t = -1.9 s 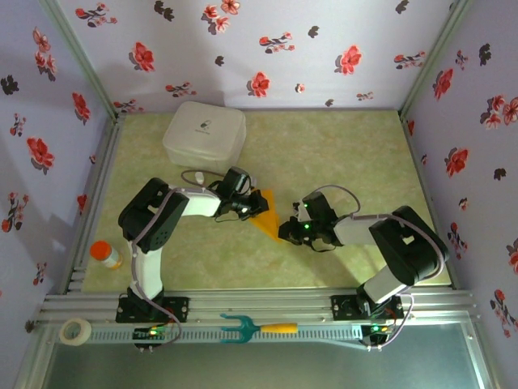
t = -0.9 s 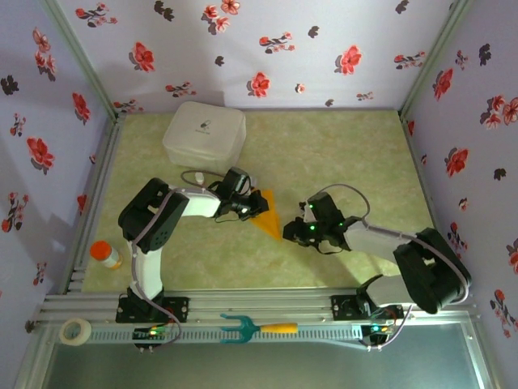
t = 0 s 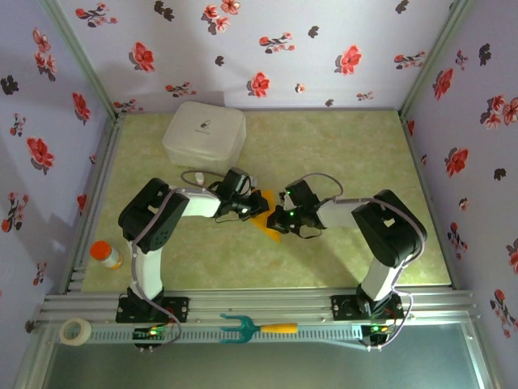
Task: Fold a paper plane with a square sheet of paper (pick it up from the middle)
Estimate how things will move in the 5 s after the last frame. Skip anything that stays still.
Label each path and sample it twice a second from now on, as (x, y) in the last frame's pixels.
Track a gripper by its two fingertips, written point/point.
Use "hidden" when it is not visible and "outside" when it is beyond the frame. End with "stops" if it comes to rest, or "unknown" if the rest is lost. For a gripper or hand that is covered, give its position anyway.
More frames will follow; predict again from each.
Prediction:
robot's right gripper: (267, 227)/(268, 227) (270, 230)/(271, 230) (279, 241)/(280, 241) (271, 228)/(271, 228) (275, 242)/(275, 242) (289, 228)/(290, 228) (272, 221)/(272, 221) (272, 228)/(272, 228) stops

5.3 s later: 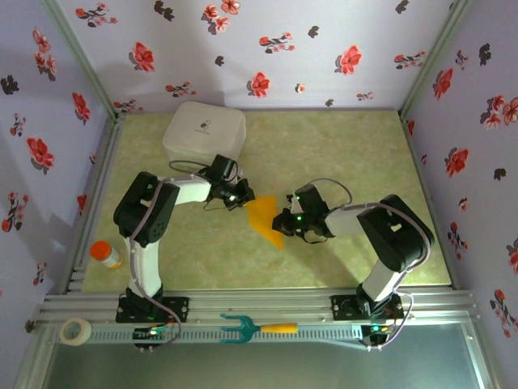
robot's left gripper: (254, 200)/(254, 200) (251, 196)/(251, 196) (262, 201)/(263, 201) (273, 216)/(273, 216) (273, 216)/(273, 216) (272, 216)/(272, 216) (272, 215)/(272, 215) (270, 214)/(271, 214) (255, 201)/(256, 201) (248, 194)/(248, 194) (261, 197)/(262, 197)
robot's right gripper: (273, 228)/(273, 228) (274, 229)/(274, 229) (274, 230)/(275, 230) (275, 230)/(275, 230) (273, 237)/(274, 238) (283, 250)/(284, 250) (276, 229)/(277, 229) stops

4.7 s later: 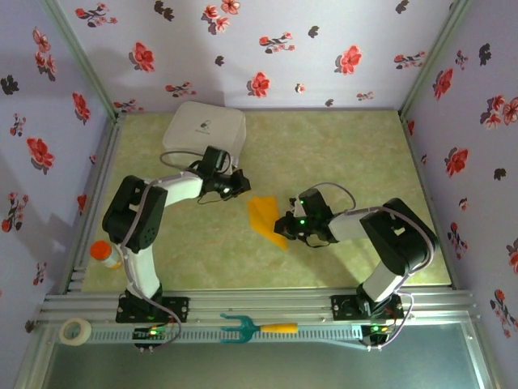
robot's left gripper: (251, 190)/(251, 189) (266, 204)/(267, 204) (266, 212)/(266, 211) stops
robot's right gripper: (274, 231)/(274, 231) (274, 231)/(274, 231) (275, 226)/(281, 230) (286, 237)/(294, 244) (283, 240)/(290, 246) (283, 242)/(290, 248) (285, 245)/(292, 251) (284, 244)/(291, 250) (282, 242)/(289, 249) (279, 238)/(286, 245) (280, 238)/(283, 240)

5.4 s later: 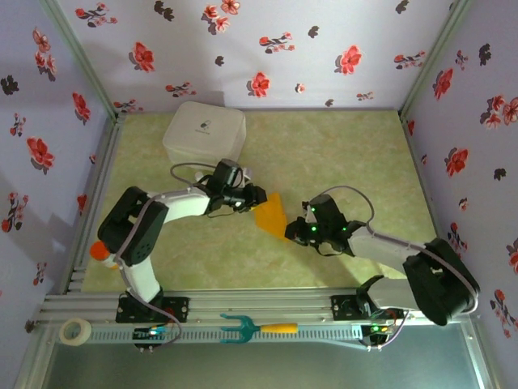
orange folded paper: (273, 216) (285, 199) (285, 198) (279, 207) (276, 211) (277, 213) (276, 216) (275, 218) stops
robot's left gripper: (263, 203)/(268, 200) (243, 187)/(249, 184) (224, 189)/(230, 187) (214, 189)/(220, 186) (214, 191)/(221, 188) (228, 200)/(233, 198) (244, 205)/(247, 203) (261, 202)/(263, 201) (267, 207)/(268, 206) (267, 212)/(269, 211) (267, 213)/(268, 212)
robot's right gripper: (285, 234)/(286, 235) (298, 217)/(298, 217) (301, 216)/(301, 216) (282, 234)/(285, 231) (266, 234)/(280, 228) (278, 218)/(280, 218) (276, 224)/(278, 225) (272, 228)/(273, 229) (271, 228)/(272, 229) (273, 227)/(276, 230) (290, 224)/(297, 230)

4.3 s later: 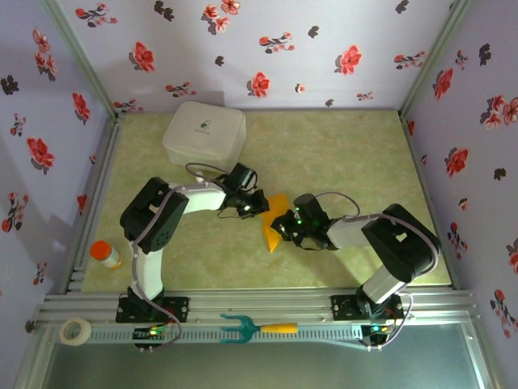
robot's right gripper: (271, 227)/(273, 229) (282, 225)/(287, 230) (292, 225)/(301, 232) (291, 225)/(301, 232) (290, 225)/(300, 232) (290, 226)/(299, 232) (286, 222)/(294, 227) (283, 221)/(289, 228) (283, 219)/(289, 225) (281, 217)/(287, 223) (279, 216)/(283, 220)

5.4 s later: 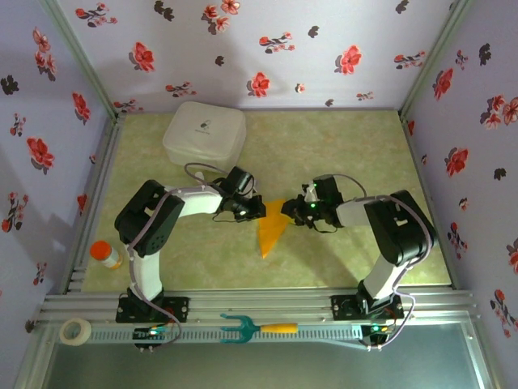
orange folded paper: (272, 223) (273, 220) (275, 216) stops
robot's left gripper: (265, 216)/(266, 216) (262, 215)/(267, 214) (268, 214)/(276, 215) (269, 229)/(281, 236) (267, 229)/(276, 236) (266, 230)/(273, 235) (268, 231)/(270, 233) (267, 230)/(270, 233) (268, 231)/(269, 232) (269, 233)/(269, 233) (272, 235)/(272, 235)
robot's right gripper: (280, 212)/(283, 215) (280, 212)/(280, 212) (286, 208)/(286, 208) (286, 207)/(287, 207) (286, 207)/(287, 207) (286, 206)/(286, 206) (286, 206)/(286, 206) (286, 206)/(286, 206) (286, 206)/(286, 207) (294, 203)/(300, 212) (298, 206)/(305, 214)

